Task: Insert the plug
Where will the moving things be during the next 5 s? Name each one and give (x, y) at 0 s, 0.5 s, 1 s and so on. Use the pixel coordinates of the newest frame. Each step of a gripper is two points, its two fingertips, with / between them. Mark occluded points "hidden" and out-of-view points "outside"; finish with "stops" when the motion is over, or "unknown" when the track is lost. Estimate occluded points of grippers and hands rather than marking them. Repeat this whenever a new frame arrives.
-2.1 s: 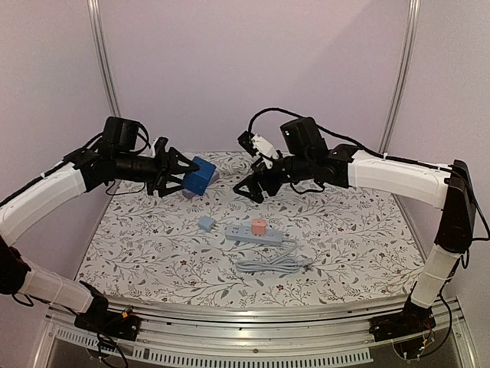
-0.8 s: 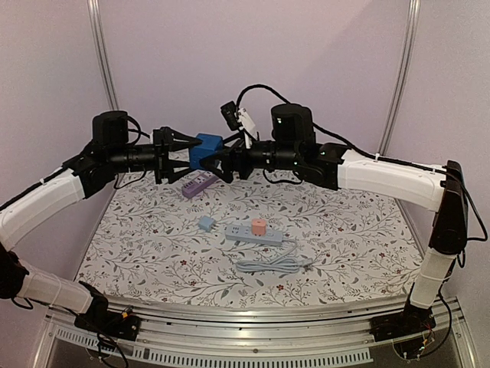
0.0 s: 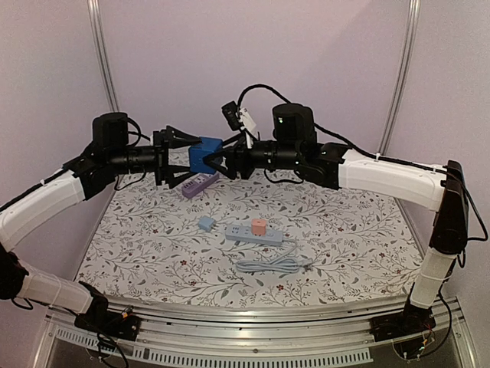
dark blue cube socket adapter: (205, 155) (211, 164) (238, 181) (249, 210) (240, 207) (233, 212) (230, 215) (232, 215) (235, 216) (215, 219) (195, 223)
robot's left gripper: (198, 169)/(200, 140) (179, 173)/(190, 144) (154, 170)/(176, 166) (169, 173)/(188, 202) (192, 188)/(203, 224) (215, 191)/(222, 227) (228, 197)/(232, 228) (232, 203)/(235, 225) (233, 204)/(238, 225) (211, 208)/(219, 228) (190, 214)/(202, 232)
robot's right gripper: (205, 160)/(216, 149) (210, 167)/(223, 158) (237, 179)/(250, 179) (247, 205)/(261, 213) (237, 198)/(251, 209) (229, 203)/(244, 215) (225, 206)/(240, 217) (227, 205)/(242, 216) (232, 204)/(248, 215) (252, 184)/(278, 197) (258, 169)/(281, 180)

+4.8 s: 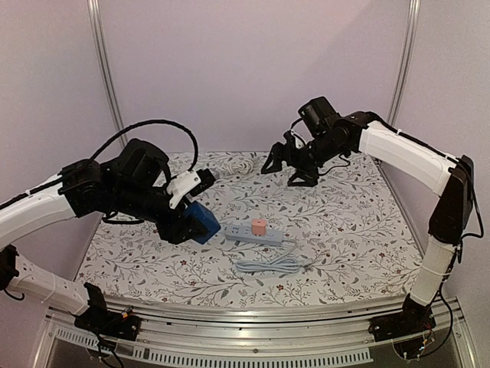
dark blue cube socket adapter: (201, 222) (182, 225) (183, 228) (188, 232) (197, 230) (204, 221) (212, 214) (228, 208) (228, 204) (228, 211) (228, 220)
robot's left gripper: (197, 214)/(207, 233) (178, 217)/(191, 232) (174, 222)/(189, 235) (178, 227)/(194, 239) (187, 222)/(205, 222) (200, 230)/(217, 221) (205, 220)/(223, 210) (224, 215)/(238, 203) (228, 203)/(237, 192) (214, 208)/(231, 206) (223, 219)/(243, 219)
robot's right gripper: (263, 172)/(288, 184) (254, 195)/(271, 202) (250, 222)/(261, 226) (243, 228)/(251, 231) (239, 232)/(248, 235) (247, 210)/(259, 217) (272, 179)/(295, 189) (288, 192)/(316, 203) (293, 187)/(320, 199) (302, 196)/(330, 205) (301, 198)/(330, 205)

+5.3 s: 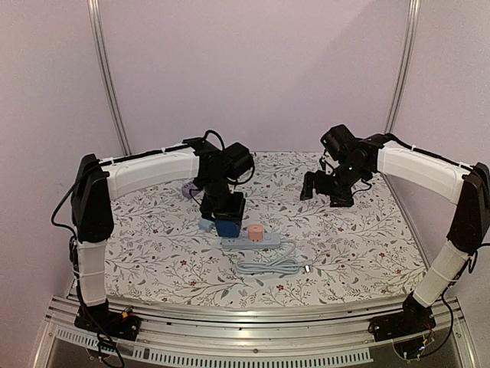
dark blue cube socket adapter: (228, 224) (227, 228) (230, 230) (230, 229) (231, 231) stops
robot's left gripper: (219, 222)/(239, 223) (216, 227)/(237, 229) (221, 228)/(241, 230) (219, 227)/(240, 229) (221, 229)/(242, 231) (221, 230)/(241, 232) (221, 231)/(241, 232) (221, 232)/(242, 233) (221, 234)/(242, 235) stops
robot's right gripper: (302, 198)/(330, 205) (300, 200)/(329, 206) (300, 200)/(329, 206) (300, 202)/(329, 207) (301, 202)/(329, 208) (300, 202)/(328, 208) (300, 202)/(328, 209) (300, 204)/(328, 211) (301, 206)/(329, 212) (302, 207)/(331, 210) (303, 210)/(332, 212)

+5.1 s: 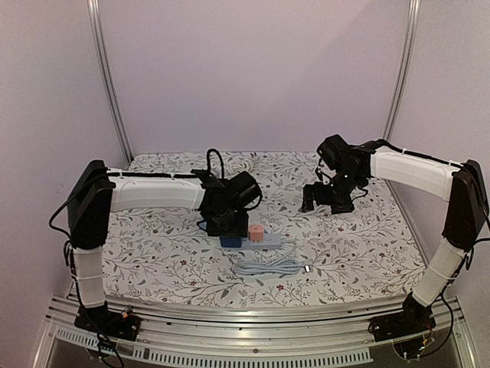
robot's left gripper: (221, 236)/(241, 237) (222, 235)/(242, 236) (222, 234)/(242, 235) (222, 233)/(242, 234) (221, 233)/(244, 235) (220, 232)/(251, 235) (217, 219)/(250, 221) (178, 198)/(214, 198) (137, 191)/(172, 186) (133, 196)/(166, 190) (132, 202)/(162, 193)
robot's right gripper: (303, 210)/(332, 212) (303, 210)/(332, 212) (304, 210)/(333, 212) (306, 209)/(334, 213) (306, 210)/(335, 213) (309, 210)/(338, 213) (306, 218)/(333, 219) (288, 238)/(315, 235) (284, 248)/(310, 244) (284, 255)/(307, 251) (290, 251)/(297, 250)

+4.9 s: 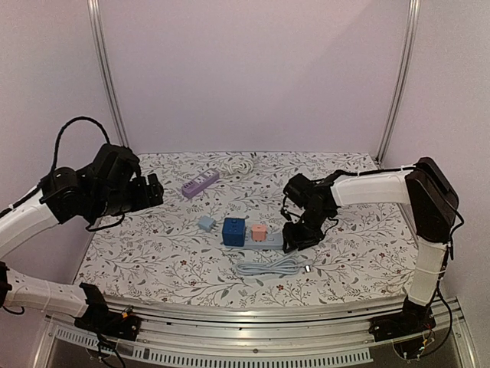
dark blue cube socket adapter: (234, 232) (239, 232) (290, 217) (312, 212) stops
pale blue power strip with cord: (254, 241) (260, 241) (308, 224) (327, 221) stops
pink cube charger: (259, 232) (264, 232) (312, 215) (333, 212) stops
small light blue plug: (207, 223) (207, 223) (207, 223) (207, 223) (207, 223) (207, 223) hidden (208, 223) (230, 230) (273, 239) (273, 240)
robot's left gripper: (132, 198)/(162, 190) (135, 204)/(163, 195) (151, 204)/(180, 199) (163, 213)/(192, 213) (164, 226)/(192, 231) (167, 239)/(194, 247) (189, 232)/(212, 238) (200, 223)/(211, 226) (228, 229)/(239, 231) (267, 239)/(281, 241) (253, 219)/(283, 225)
robot's right gripper: (285, 251)/(297, 249) (302, 245)/(304, 245) (346, 224)/(347, 224) (362, 224)/(367, 225) (353, 210)/(374, 216) (355, 189)/(380, 198) (358, 186)/(384, 195) (357, 186)/(383, 195) (357, 188)/(382, 197) stops

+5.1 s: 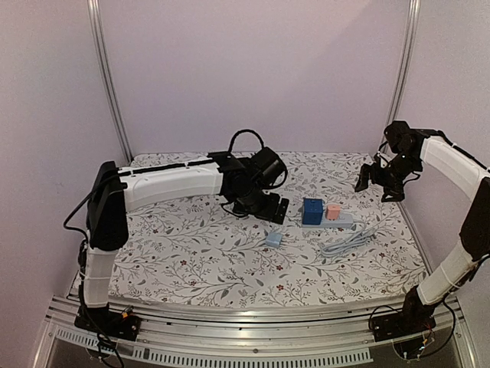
purple power strip with white cord: (201, 183) (201, 183) (201, 183) (200, 183) (200, 183) (200, 188) (200, 192) (204, 185) (206, 201) (212, 236) (218, 258)
robot's left gripper: (251, 211)/(282, 218) (216, 175)/(247, 185) (185, 167)/(212, 172) (179, 178)/(202, 187) (184, 187)/(200, 194) (186, 192)/(198, 196) (190, 199)/(203, 203) (188, 194)/(202, 196) (190, 202)/(205, 202) (194, 252)/(209, 257) (205, 272)/(219, 280)
robot's right gripper: (356, 190)/(382, 200) (357, 193)/(382, 203) (357, 192)/(383, 202) (351, 194)/(377, 205) (338, 199)/(364, 209) (335, 200)/(361, 209) (334, 198)/(360, 207) (339, 205)/(365, 215) (342, 209)/(367, 221) (337, 205)/(362, 217) (330, 204)/(355, 216)

